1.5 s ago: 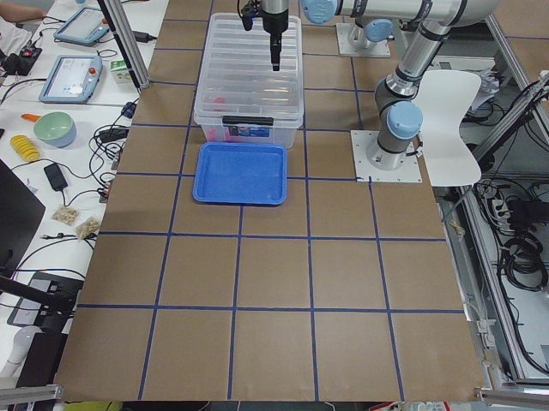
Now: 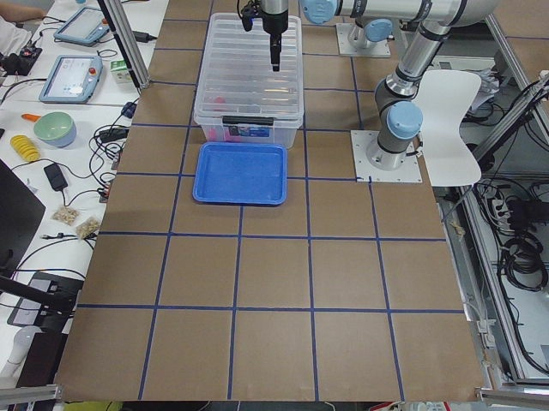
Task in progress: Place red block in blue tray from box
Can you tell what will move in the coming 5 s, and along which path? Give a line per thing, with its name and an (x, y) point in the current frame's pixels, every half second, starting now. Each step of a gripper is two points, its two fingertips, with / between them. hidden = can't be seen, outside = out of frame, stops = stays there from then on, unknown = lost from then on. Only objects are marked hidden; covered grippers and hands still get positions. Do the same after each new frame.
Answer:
clear plastic box lid: (251, 65) (251, 65) (251, 64) (252, 56) (253, 47) (253, 39) (254, 32) (254, 28) (254, 25) stops
robot's left gripper: (276, 72)/(278, 54) (276, 72)/(278, 54) (277, 72)/(278, 54) (277, 71)/(278, 54) (277, 72)/(277, 55) (277, 71)/(277, 54) (276, 71)/(277, 54) (274, 72)/(275, 55) (270, 79)/(271, 62) (256, 90)/(256, 73) (248, 102)/(247, 85)
robot's right gripper: (257, 13)/(259, 1) (256, 20)/(258, 8) (255, 21)/(257, 8) (255, 15)/(257, 2) (255, 8)/outside (257, 1)/outside outside outside outside outside outside

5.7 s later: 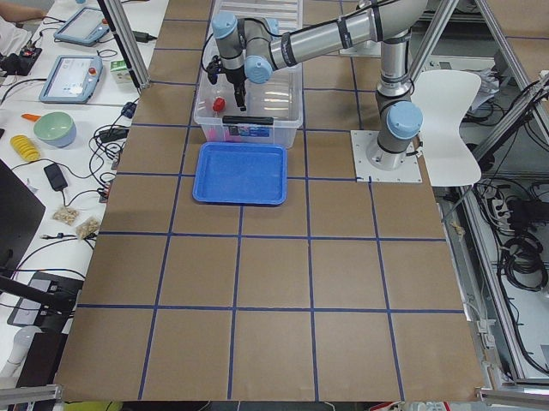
red block: hidden hidden hidden hidden hidden hidden (228, 92) (227, 131) (227, 164) (229, 169) (231, 173)
robot's left gripper: (245, 111)/(244, 95) (245, 118)/(245, 104) (247, 125)/(248, 112) (249, 129)/(249, 117) (248, 127)/(248, 121) (239, 111)/(240, 105) (231, 97)/(231, 90) (226, 142)/(228, 134) (229, 173)/(230, 165) (232, 176)/(233, 168) (234, 178)/(235, 170)

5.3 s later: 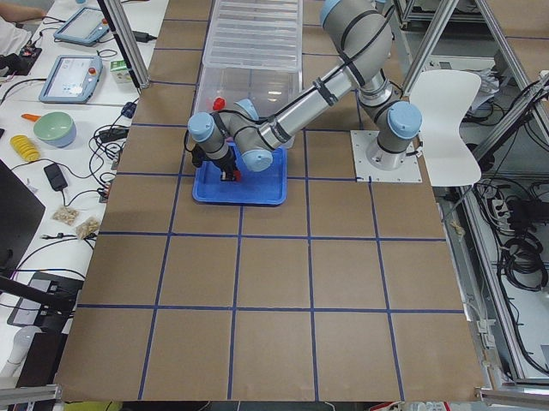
clear plastic box lid: (255, 23) (255, 23) (255, 23) (255, 26) (254, 34) (253, 44) (252, 54) (252, 60) stops
robot's left gripper: (235, 179)/(237, 171) (229, 181)/(232, 162) (227, 158)/(232, 138) (234, 112)/(238, 94) (247, 87)/(250, 71) (258, 80)/(260, 63) (271, 79)/(271, 62) stops
robot's right gripper: outside outside outside outside outside (261, 2)/outside (259, 10)/outside (258, 14)/(259, 4) (253, 5)/outside outside outside

